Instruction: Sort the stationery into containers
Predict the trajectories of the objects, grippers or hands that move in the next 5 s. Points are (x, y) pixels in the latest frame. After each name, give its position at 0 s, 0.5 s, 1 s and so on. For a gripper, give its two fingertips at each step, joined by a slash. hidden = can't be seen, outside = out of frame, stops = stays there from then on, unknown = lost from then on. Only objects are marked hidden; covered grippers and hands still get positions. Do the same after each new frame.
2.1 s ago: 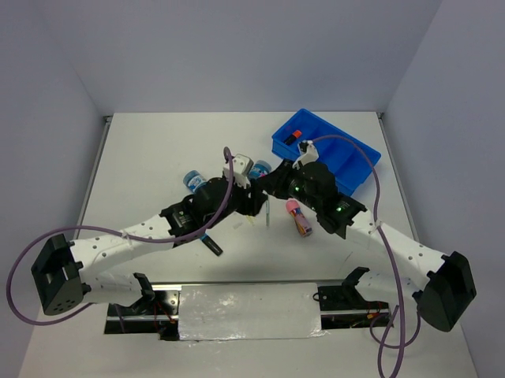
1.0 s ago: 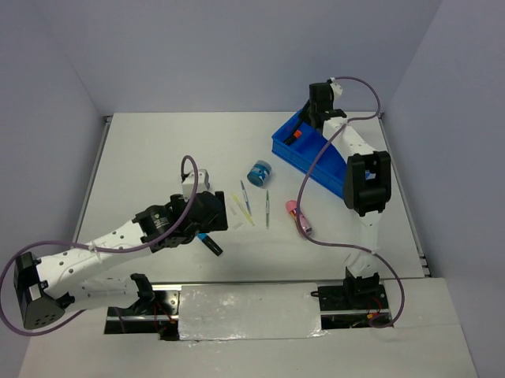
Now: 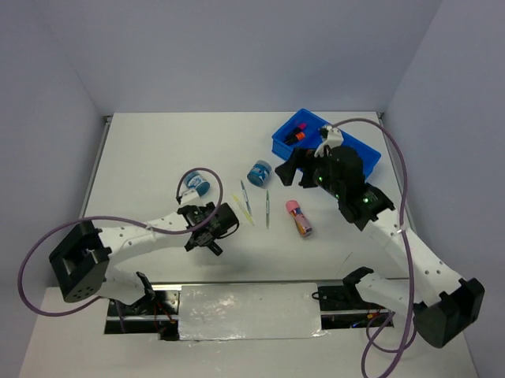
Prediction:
black highlighter with blue cap: (209, 243) (210, 243) (213, 245) (223, 224) (229, 215) (241, 195) (279, 148) (295, 133) stops
robot's left gripper: (192, 240)/(214, 228) (200, 236)/(208, 232) (204, 234)/(212, 231) (216, 209)/(223, 206) (220, 207)/(228, 205) (204, 197)/(228, 187) (166, 187)/(193, 174) (178, 202)/(206, 198) (180, 207)/(209, 204) (173, 207)/(203, 205) (174, 212)/(203, 211)
robot's right gripper: (277, 168)/(301, 168) (284, 176)/(306, 173) (264, 199)/(282, 193) (230, 229)/(243, 220) (221, 222)/(231, 218) (229, 205)/(232, 204) (293, 125)/(296, 127) (297, 126)/(300, 129) (290, 112)/(307, 123) (258, 191)/(270, 191) (263, 209)/(273, 208)

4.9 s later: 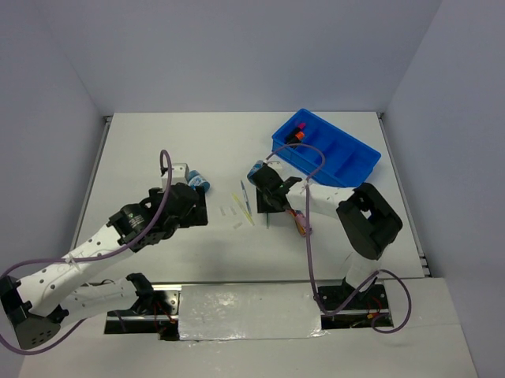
thin green pen: (267, 209) (267, 209) (272, 196) (281, 199) (282, 200) (275, 208) (254, 230) (238, 233) (232, 228) stops
clear pen cap: (222, 211) (222, 211) hidden hidden hidden hidden (218, 189) (221, 190) (222, 190) stops
robot's left gripper: (174, 212)/(203, 211) (176, 213)/(205, 213) (204, 217)/(226, 213) (212, 214)/(223, 210) (216, 212)/(224, 209) (219, 212)/(220, 211) (220, 189)/(220, 188) (221, 191)/(222, 191) stops
robot's right gripper: (263, 209)/(273, 208) (266, 207)/(268, 207) (272, 193)/(274, 193) (282, 199)/(284, 199) (282, 200)/(284, 200) (276, 207)/(278, 206) (255, 236)/(256, 235) (233, 235)/(234, 234) (231, 229)/(233, 228) stops

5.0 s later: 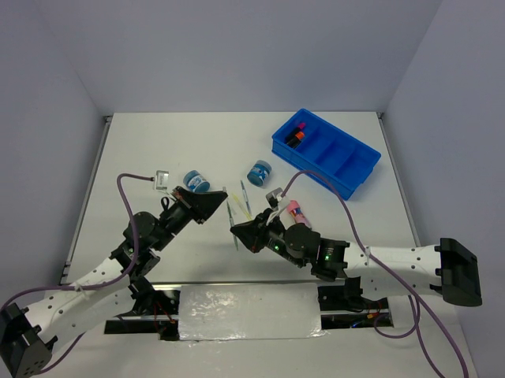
thin green pen: (232, 225) (232, 224) (233, 221) (229, 216) (227, 212) (226, 210) (226, 213) (227, 214) (228, 211) (224, 203) (220, 195)
clear pen cap: (225, 192) (225, 193) (226, 195) (225, 192) (222, 190) (220, 189) (222, 192) (223, 193) hidden (213, 178) hidden
robot's left gripper: (225, 192)/(225, 193) (225, 194)/(225, 194) (226, 195)/(226, 196) (225, 193)/(226, 194) (227, 196)/(232, 200) (232, 204)/(233, 204) (224, 193)/(236, 212) (218, 177)/(232, 191) (231, 186)/(233, 188) (225, 176)/(226, 177) (216, 167)/(217, 168)
robot's right gripper: (232, 227)/(233, 226) (232, 227)/(233, 226) (232, 223)/(233, 222) (229, 216)/(230, 215) (226, 212)/(227, 211) (221, 217)/(226, 210) (219, 219)/(220, 217) (220, 218)/(221, 216) (222, 217)/(224, 215) (218, 202)/(220, 201) (209, 198)/(211, 196)

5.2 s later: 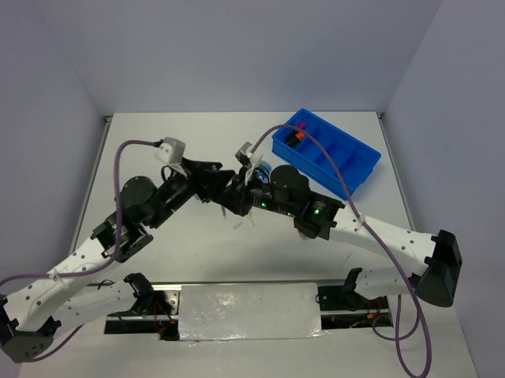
thin green pen: (220, 194) (296, 152) (317, 140) (316, 145) (312, 144) (310, 144) (310, 144) (310, 144) hidden hidden (310, 144)
thin blue pen: hidden (245, 198) (245, 198) (245, 198) (245, 198) (245, 198) (245, 198) (252, 190) (266, 173) (283, 169) (296, 193)
robot's left gripper: (220, 163)/(234, 171) (167, 147)/(198, 135) (173, 197)/(202, 196) (176, 203)/(204, 203) (159, 203)/(190, 203) (155, 205)/(186, 204) (156, 205)/(186, 204) (156, 205)/(187, 204) (159, 206)/(189, 204) (194, 216)/(219, 209) (219, 206)/(232, 201)
robot's right gripper: (213, 197)/(215, 195) (284, 160)/(286, 160) (320, 134)/(322, 135) (311, 138)/(324, 149) (253, 143)/(266, 141) (243, 197)/(252, 193) (241, 195)/(247, 192) (244, 196)/(248, 195) (247, 189)/(249, 188) (285, 168)/(288, 168) (295, 189)/(297, 188)

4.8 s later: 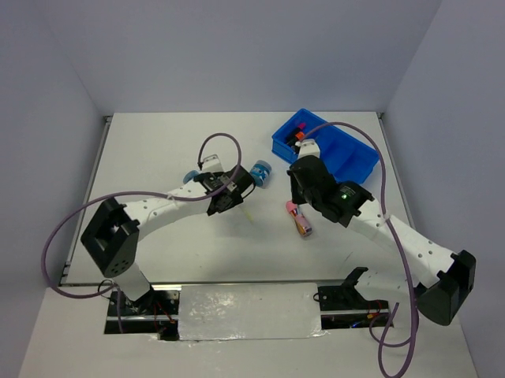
thin blue pen: (296, 193) (296, 194) (296, 194) (295, 192) (280, 203) (234, 230) (232, 224) (233, 219) (233, 215) (233, 208) (230, 203)
clear pen cap: hidden hidden hidden hidden hidden (217, 176) (222, 181) (224, 183) (225, 183) (226, 182) (222, 179)
robot's left gripper: (213, 206)/(231, 199) (221, 207)/(232, 203) (225, 211)/(236, 207) (229, 210)/(231, 209) (225, 200)/(227, 199) (217, 176)/(219, 177) (221, 180)/(222, 180) (224, 182)/(224, 182) (226, 183)/(226, 183) (228, 183)/(228, 184) (233, 190)/(234, 191)
robot's right gripper: (294, 189)/(296, 188) (296, 189)/(298, 189) (296, 191)/(298, 191) (295, 191)/(297, 191) (280, 202)/(282, 201) (232, 230)/(233, 228) (230, 222)/(232, 221) (231, 217)/(233, 216) (230, 215)/(232, 214) (232, 206)/(234, 205) (227, 202)/(229, 200)

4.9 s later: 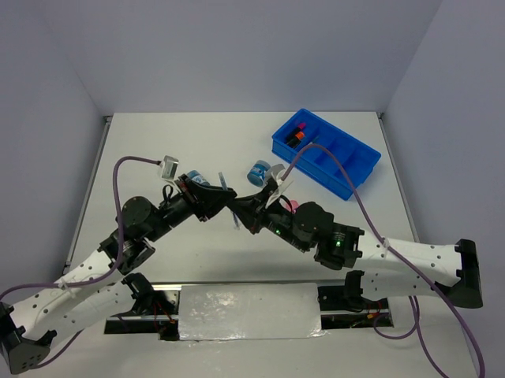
thin blue pen: (230, 202) (230, 207) (231, 209) (231, 211) (227, 201) (251, 183) (283, 165) (312, 148) (312, 146) stops
clear pen cap: (222, 178) (224, 184) (225, 186) (225, 188) hidden hidden hidden (325, 128) hidden hidden hidden
robot's left gripper: (232, 189)/(235, 191) (236, 198)/(237, 200) (229, 183)/(241, 203) (224, 174)/(231, 182) (229, 174)/(230, 175) (223, 168)/(224, 168) (213, 153)/(240, 153) (170, 173)/(199, 164) (182, 204)/(210, 204) (184, 215)/(211, 216) (170, 210)/(199, 208)
robot's right gripper: (228, 202)/(230, 201) (218, 214)/(223, 207) (219, 214)/(221, 212) (218, 216)/(219, 214) (219, 205)/(221, 203) (219, 200)/(221, 198) (226, 198)/(228, 197) (314, 143)/(315, 144) (320, 145)/(321, 146) (313, 139)/(322, 148) (270, 129)/(288, 130)

